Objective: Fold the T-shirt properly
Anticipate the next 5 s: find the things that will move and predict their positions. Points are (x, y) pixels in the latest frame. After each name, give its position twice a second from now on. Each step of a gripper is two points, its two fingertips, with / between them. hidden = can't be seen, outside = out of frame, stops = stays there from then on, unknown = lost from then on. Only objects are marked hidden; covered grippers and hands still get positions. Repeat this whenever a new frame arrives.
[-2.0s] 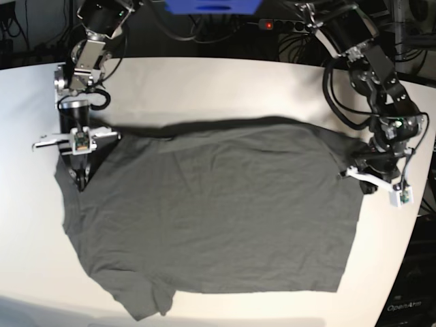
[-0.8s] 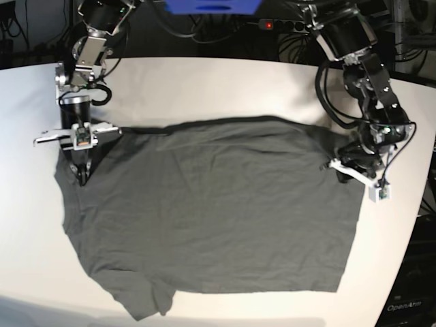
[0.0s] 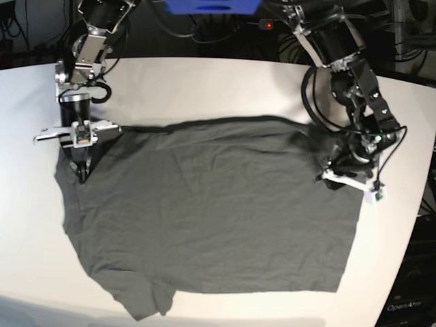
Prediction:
dark grey T-shirt: (208, 210) (208, 210) (208, 210) (208, 210) (208, 209) (207, 212) (207, 214) (207, 217) (206, 219) stops
robot's left gripper: (346, 176)/(329, 184) (346, 169)/(331, 179) (342, 162)/(328, 174) (335, 163)/(330, 168) (335, 160)/(334, 161) (348, 177)/(347, 178) (361, 175)/(360, 176) (361, 186)/(360, 187) (358, 199)/(357, 200) (363, 206)/(361, 208) (357, 196)/(355, 198)
robot's right gripper: (79, 181)/(78, 181) (79, 180)/(78, 180) (79, 180)/(78, 181) (79, 181)/(78, 181) (79, 182)/(78, 182) (78, 182)/(77, 182) (83, 194)/(82, 194) (88, 206)/(86, 207) (81, 221)/(80, 221) (87, 224)/(86, 224) (94, 228)/(93, 228)

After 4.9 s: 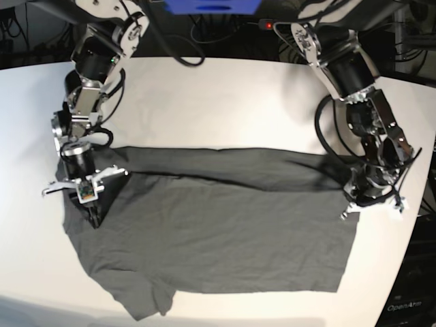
robot's left gripper: (356, 200)/(355, 201) (359, 204)/(358, 205) (351, 211)/(350, 212) (356, 209)/(354, 210) (355, 205)/(353, 206) (354, 202)/(353, 204) (363, 199)/(349, 212) stops
robot's right gripper: (93, 226)/(92, 226) (90, 236)/(88, 236) (88, 233)/(87, 234) (89, 231)/(88, 231) (89, 226)/(88, 226) (98, 222)/(80, 227) (96, 214)/(78, 218) (90, 213)/(89, 213) (112, 203)/(112, 204) (128, 203)/(127, 204) (116, 203)/(116, 204)

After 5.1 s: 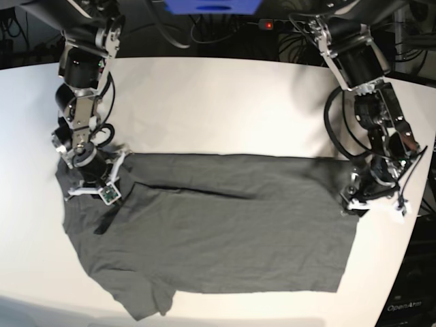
robot's left gripper: (364, 199)/(350, 211) (366, 198)/(352, 211) (368, 191)/(353, 203) (368, 189)/(353, 201) (367, 190)/(352, 202) (367, 189)/(352, 200) (368, 182)/(353, 194) stops
robot's right gripper: (117, 203)/(116, 204) (128, 205)/(127, 205) (153, 224)/(153, 225) (121, 208)/(120, 208) (122, 194)/(122, 195) (143, 182)/(142, 182) (163, 181)/(162, 181) (164, 191)/(164, 191) (150, 192)/(149, 193) (147, 203)/(147, 204) (170, 211)/(170, 212)

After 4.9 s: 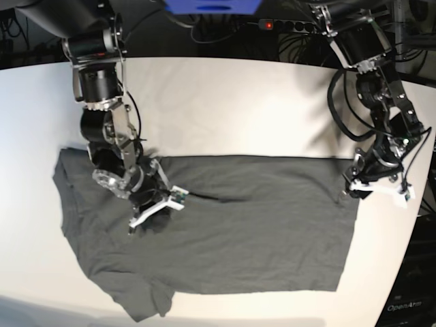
robot's left gripper: (369, 182)/(354, 194) (368, 182)/(354, 194) (368, 180)/(353, 192) (369, 177)/(353, 186) (355, 170)/(350, 172) (354, 168)/(349, 170) (357, 173)/(351, 175) (358, 177)/(353, 179) (353, 180)/(348, 182) (355, 180)/(351, 182) (356, 171)/(351, 172)
robot's right gripper: (167, 213)/(166, 213) (147, 214)/(147, 215) (92, 235)/(92, 235) (66, 231)/(65, 231) (84, 195)/(83, 195) (75, 171)/(74, 171) (80, 168)/(80, 168) (81, 169)/(80, 169) (81, 168)/(80, 169) (81, 164)/(80, 164) (77, 154)/(77, 154)

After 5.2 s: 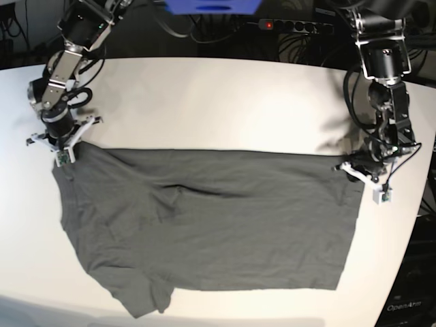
dark grey T-shirt: (205, 220) (202, 213) (202, 202) (202, 191) (203, 182) (201, 174) (201, 169) (200, 168) (200, 168) (200, 166) (199, 164)
robot's left gripper: (356, 170)/(351, 171) (357, 162)/(352, 163) (356, 143)/(351, 143) (356, 127)/(351, 127) (351, 112)/(346, 112) (350, 106)/(345, 105) (348, 94)/(343, 94) stops
robot's right gripper: (76, 149)/(75, 149) (70, 136)/(69, 136) (71, 123)/(71, 123) (74, 109)/(74, 109) (76, 97)/(76, 97) (73, 84)/(72, 84) (74, 81)/(73, 81) (71, 80)/(70, 80) (69, 87)/(69, 87) (63, 82)/(63, 83) (62, 85)/(61, 85)

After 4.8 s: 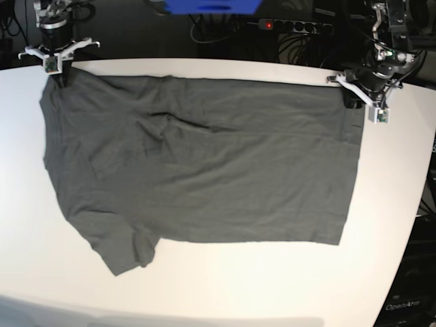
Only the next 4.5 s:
dark grey T-shirt: (199, 164) (199, 164) (199, 164) (200, 159) (208, 152) stops
robot's left gripper: (348, 97)/(343, 97) (348, 97)/(343, 96) (348, 97)/(343, 97) (351, 89)/(345, 88) (372, 100)/(367, 100) (373, 119)/(367, 119) (403, 194)/(395, 195) (390, 220)/(362, 222) (385, 229)/(358, 231) (382, 226)/(356, 228)
robot's right gripper: (63, 82)/(62, 82) (56, 93)/(55, 93) (59, 99)/(58, 99) (61, 98)/(61, 98) (61, 97)/(60, 97) (56, 96)/(56, 96) (58, 139)/(57, 140) (43, 168)/(42, 168) (46, 175)/(46, 176) (48, 167)/(47, 167)

